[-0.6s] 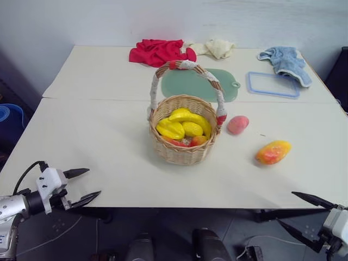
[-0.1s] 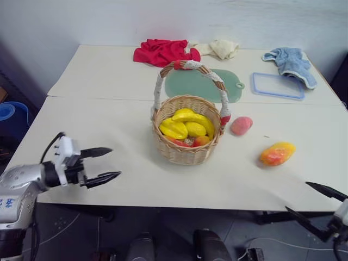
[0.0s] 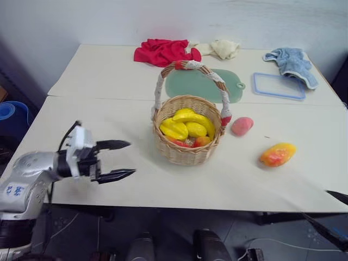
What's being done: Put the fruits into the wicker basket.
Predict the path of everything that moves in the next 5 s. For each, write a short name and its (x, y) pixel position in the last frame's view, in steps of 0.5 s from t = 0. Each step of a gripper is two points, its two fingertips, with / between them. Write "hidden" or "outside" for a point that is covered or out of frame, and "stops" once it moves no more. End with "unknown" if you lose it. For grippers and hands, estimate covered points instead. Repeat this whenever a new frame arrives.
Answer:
pink peach: (242, 126) (237, 124) (232, 122) (228, 120) (223, 126) (195, 139) (188, 126) (191, 127) stops
red-yellow mango: (278, 154) (273, 151) (269, 147) (264, 145) stops
wicker basket: (190, 121) (184, 120) (178, 119) (173, 119) (171, 119) (170, 119) (170, 119) (173, 120) stops
left gripper: (131, 144)/(136, 170) (135, 130)/(143, 157) (139, 116)/(149, 143) (142, 101)/(154, 129) (142, 103)/(154, 129) (131, 113)/(142, 135) (117, 109)/(130, 129) (127, 110)/(138, 131) (138, 110)/(146, 132) (146, 121)/(150, 145) (152, 128)/(158, 156)
right gripper: (325, 191)/(301, 213) (287, 160)/(270, 174) (249, 129)/(239, 135) (226, 111)/(219, 114) (222, 116)/(212, 126) (190, 122)/(182, 145) (169, 97)/(151, 118) (225, 123)/(205, 147) (300, 153)/(276, 174) (310, 158)/(296, 183) (268, 130)/(271, 156)

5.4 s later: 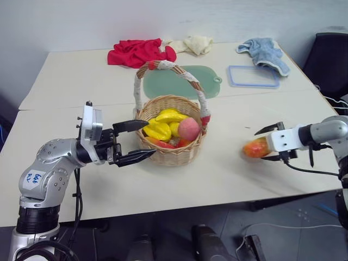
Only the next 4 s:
pink peach: (189, 129) (187, 129) (191, 128) hidden (192, 126) (193, 127) (194, 132) (253, 128) (313, 121)
red-yellow mango: (259, 146) (259, 145) (173, 118) (158, 129) (161, 134) (160, 135) (161, 138) (230, 121) (298, 103)
wicker basket: (171, 122) (169, 122) (170, 121) (167, 120) (174, 120) (174, 121) (177, 126) (245, 118) (313, 109)
left gripper: (149, 123)/(157, 150) (145, 127)/(153, 152) (111, 126)/(122, 145) (111, 127)/(124, 147) (121, 128)/(132, 147) (128, 120)/(137, 140) (132, 110)/(144, 134) (143, 111)/(153, 134) (154, 112)/(162, 134)
right gripper: (254, 134)/(260, 158) (251, 136)/(255, 156) (174, 109)/(162, 131) (160, 107)/(145, 130) (195, 136)/(195, 165) (206, 99)/(196, 120) (193, 115)/(191, 121) (266, 113)/(266, 119) (337, 114)/(338, 119)

